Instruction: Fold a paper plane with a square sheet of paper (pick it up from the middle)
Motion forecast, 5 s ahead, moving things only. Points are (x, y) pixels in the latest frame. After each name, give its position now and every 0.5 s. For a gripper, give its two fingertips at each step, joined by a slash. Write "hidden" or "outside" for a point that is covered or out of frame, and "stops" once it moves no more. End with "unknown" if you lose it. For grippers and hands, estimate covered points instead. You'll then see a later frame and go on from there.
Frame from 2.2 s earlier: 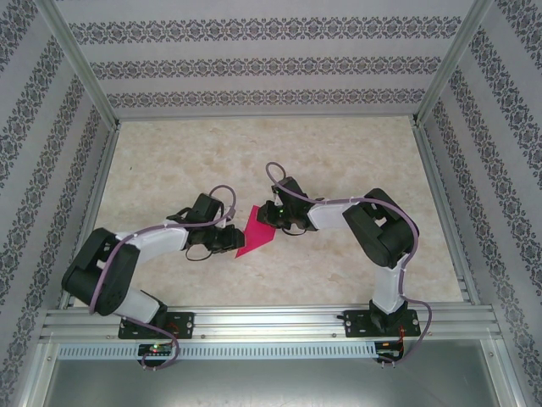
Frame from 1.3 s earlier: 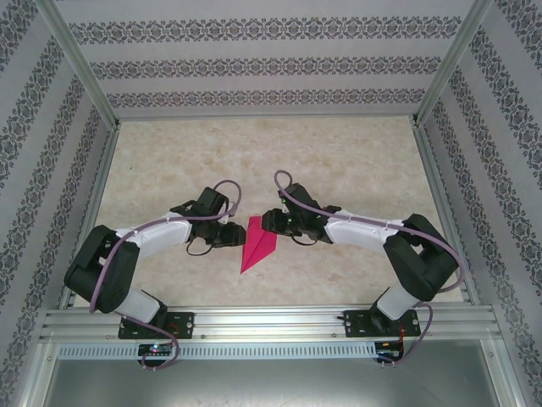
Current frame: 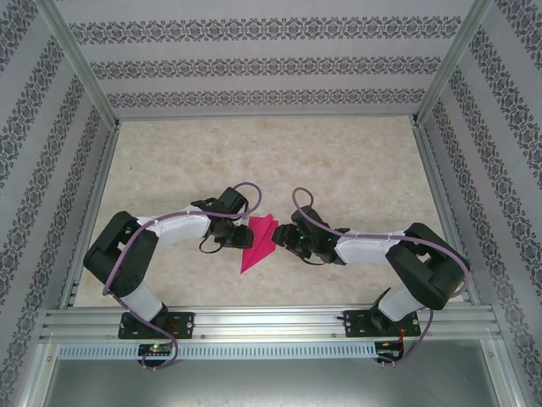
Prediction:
pink folded paper: (258, 239) (258, 239) (258, 239) (258, 239) (258, 239) (258, 239) (258, 240) (257, 240) (256, 239) (256, 236) (289, 225)
robot's left gripper: (238, 244)/(249, 245) (238, 244)/(248, 245) (238, 244)/(248, 245) (238, 244)/(248, 245) (239, 244)/(247, 245) (239, 244)/(247, 245) (239, 245)/(247, 245) (239, 245)/(247, 245) (239, 245)/(247, 245) (239, 245)/(248, 245) (215, 227)/(229, 225)
robot's right gripper: (274, 238)/(285, 245) (273, 240)/(283, 245) (269, 241)/(279, 246) (267, 242)/(277, 248) (265, 240)/(274, 246) (268, 241)/(277, 247) (265, 242)/(275, 248) (259, 236)/(268, 242) (255, 230)/(262, 234) (256, 231)/(256, 231) (280, 204)/(281, 204)

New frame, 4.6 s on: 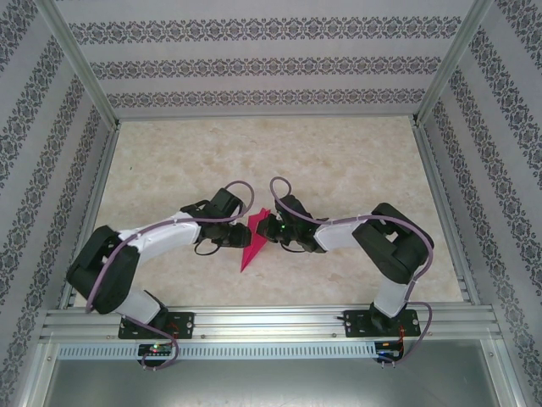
pink folded paper: (256, 235) (297, 223) (286, 235) (277, 243) (270, 249) (268, 252) (267, 248) (267, 242) (267, 236) stops
robot's left gripper: (238, 242)/(248, 242) (206, 227)/(221, 225) (173, 231)/(191, 224) (170, 236)/(188, 228) (205, 240)/(222, 235) (227, 244)/(243, 240) (228, 242)/(244, 238) (229, 242)/(245, 238) (229, 241)/(245, 238) (225, 239)/(241, 235) (222, 240)/(239, 236)
robot's right gripper: (257, 230)/(257, 230) (294, 201)/(295, 201) (287, 227)/(289, 225) (254, 234)/(270, 228) (288, 232)/(300, 234) (273, 242)/(287, 243) (267, 244)/(276, 244) (275, 239)/(276, 239) (273, 228)/(279, 231) (278, 229)/(281, 230) (263, 247)/(266, 247)

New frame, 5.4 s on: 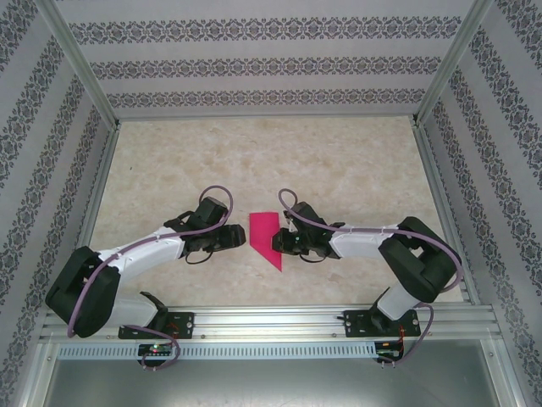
robot's left gripper: (224, 243)/(241, 239) (236, 241)/(253, 235) (247, 245)/(260, 239) (255, 242)/(266, 236) (259, 234)/(269, 229) (261, 232)/(270, 227) (261, 231)/(262, 231) (255, 226)/(256, 226) (254, 228)/(254, 228) (253, 229)/(254, 228) (251, 231)/(255, 228)
robot's right gripper: (272, 246)/(275, 246) (273, 246)/(276, 247) (273, 246)/(276, 247) (273, 246)/(276, 247) (272, 246)/(275, 247) (272, 246)/(274, 247) (271, 243)/(277, 246) (275, 245)/(287, 242) (256, 256)/(266, 246) (258, 250)/(264, 244) (261, 246)/(262, 245)

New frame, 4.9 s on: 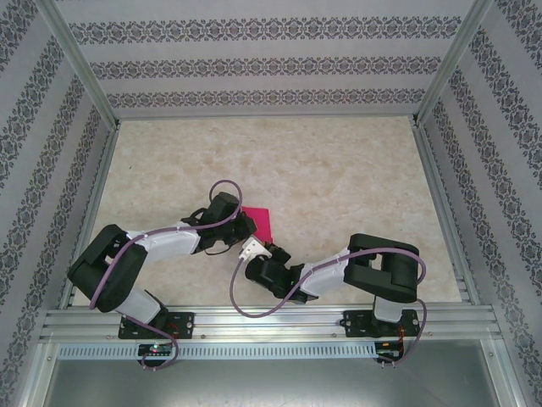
pink folded paper: (259, 231) (264, 231) (266, 232) (269, 233) (272, 234) (272, 234) (270, 236) stops
robot's left gripper: (252, 230)/(255, 229) (241, 230)/(254, 222) (241, 229)/(255, 221) (246, 228)/(259, 220) (249, 228)/(263, 220) (250, 230)/(264, 221) (253, 229)/(270, 219) (252, 233)/(261, 228) (255, 233)/(256, 232) stops
robot's right gripper: (260, 247)/(262, 245) (268, 246)/(268, 246) (268, 248)/(268, 248) (267, 244)/(268, 244) (271, 247)/(271, 247) (272, 247)/(272, 247) (271, 252)/(271, 252) (268, 255)/(270, 253) (267, 257)/(272, 252) (268, 253)/(272, 249) (270, 251)/(271, 251)

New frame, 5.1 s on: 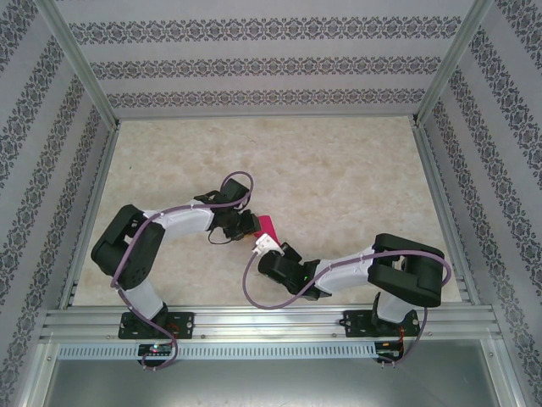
robot's left gripper: (251, 234)/(257, 231) (229, 221)/(243, 213) (234, 225)/(246, 218) (242, 227)/(253, 220) (251, 228)/(261, 221) (256, 228)/(266, 221) stops
robot's right gripper: (270, 250)/(270, 250) (261, 247)/(261, 247) (259, 249)/(259, 249) (260, 247)/(260, 247) (260, 246)/(260, 246) (260, 246)/(260, 246) (260, 246)/(263, 248) (265, 251)/(266, 252) (264, 254)/(267, 255) (262, 256)/(263, 256) (261, 258)/(264, 259)

